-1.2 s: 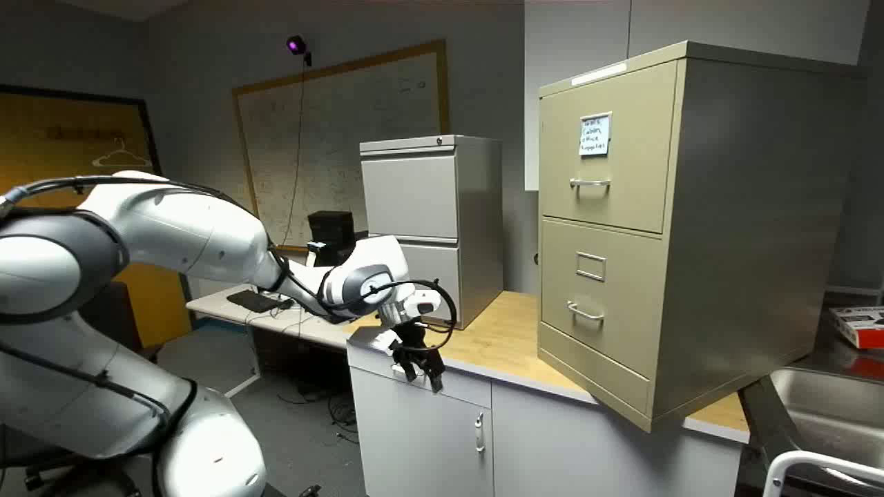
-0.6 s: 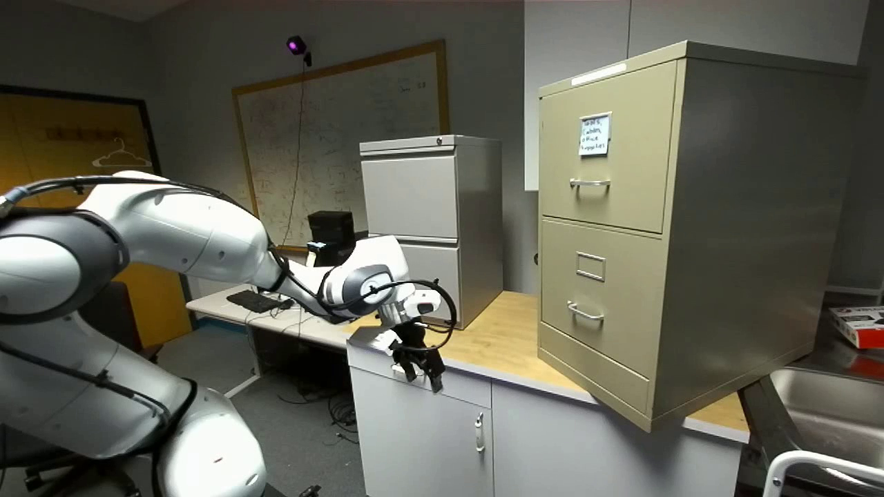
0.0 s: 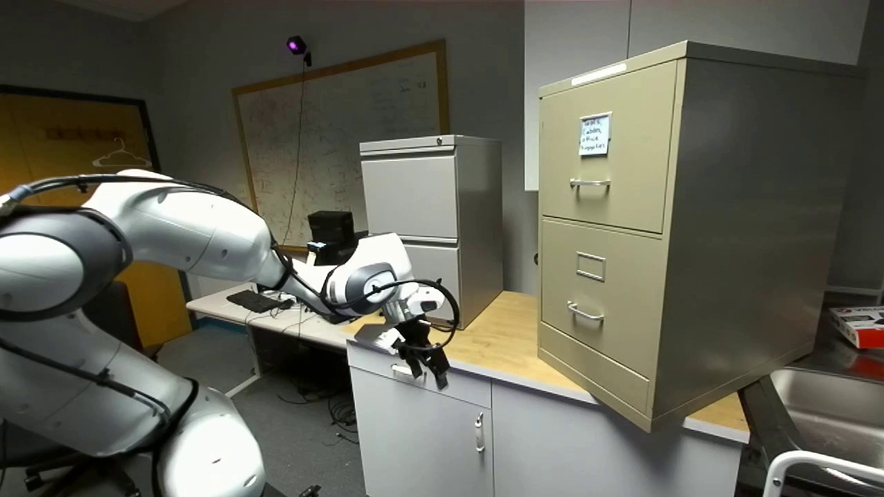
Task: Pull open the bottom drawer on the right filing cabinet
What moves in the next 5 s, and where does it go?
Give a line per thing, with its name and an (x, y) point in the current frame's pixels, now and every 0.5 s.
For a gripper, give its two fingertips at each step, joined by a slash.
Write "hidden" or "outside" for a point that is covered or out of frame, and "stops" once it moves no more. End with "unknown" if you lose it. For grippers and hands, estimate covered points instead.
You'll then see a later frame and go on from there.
gripper: (443, 385)/(419, 375) (486, 354)/(463, 341) (535, 328)/(512, 310) (568, 311)/(547, 284) (586, 315)/(569, 284) (605, 340)/(590, 306) (603, 348)/(588, 315) (600, 345)/(588, 322) (595, 328)/(591, 321) stops

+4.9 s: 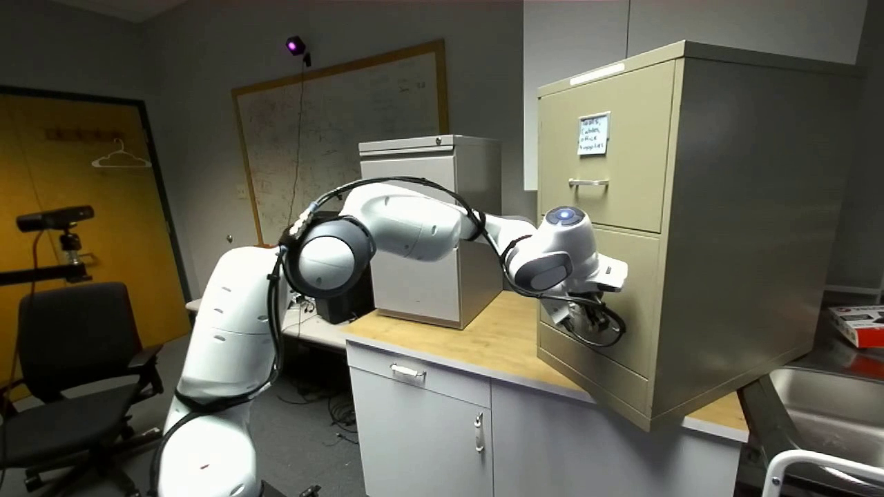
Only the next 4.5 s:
beige filing cabinet drawer: (597, 297) (590, 301) (578, 307) (565, 314) (555, 320) (547, 324) (542, 326) stops
gripper: (596, 328)/(593, 324) (582, 333)/(579, 329) (555, 343)/(551, 340) (522, 354)/(519, 350) (488, 366)/(486, 362) (477, 384)/(468, 369) (483, 398)/(466, 367) (478, 397)/(461, 366) (475, 357)/(456, 330) (483, 312)/(461, 291)

